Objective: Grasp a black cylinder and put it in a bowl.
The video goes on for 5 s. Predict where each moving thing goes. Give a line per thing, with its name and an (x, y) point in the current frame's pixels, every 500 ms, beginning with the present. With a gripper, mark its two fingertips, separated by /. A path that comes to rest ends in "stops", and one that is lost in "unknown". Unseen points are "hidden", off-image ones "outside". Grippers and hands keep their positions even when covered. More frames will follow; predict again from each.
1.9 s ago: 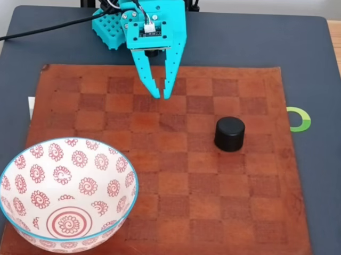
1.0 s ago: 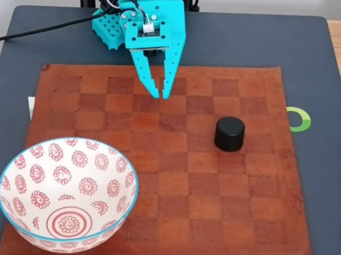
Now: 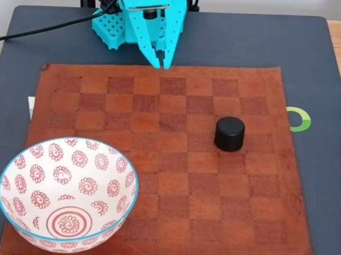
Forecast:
black cylinder: (230, 134) (230, 134) (230, 134) (230, 134) (230, 134) (230, 134) (230, 134) (234, 133) (235, 120) (226, 113) (174, 122)
turquoise gripper: (157, 67)/(167, 68) (154, 65)/(164, 66) (168, 78)/(185, 78) (184, 99)/(231, 94) (206, 120)/(264, 112) (206, 133)/(263, 126) (195, 140)/(250, 135) (217, 139)/(248, 135) (218, 126)/(249, 122) (208, 118)/(241, 116) (155, 130)/(190, 129)

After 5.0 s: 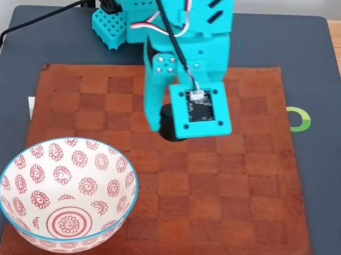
black cylinder: (174, 122) (106, 128) (75, 162) (72, 216) stops
turquoise gripper: (155, 130)/(190, 129) (85, 138)/(124, 136) (53, 170)/(94, 170) (44, 170)/(97, 172) (85, 143)/(96, 144) (100, 91)/(111, 94) (131, 68)/(140, 70) (151, 80)/(159, 82) (152, 88)/(161, 89) (151, 92)/(159, 93) (150, 96)/(159, 97)

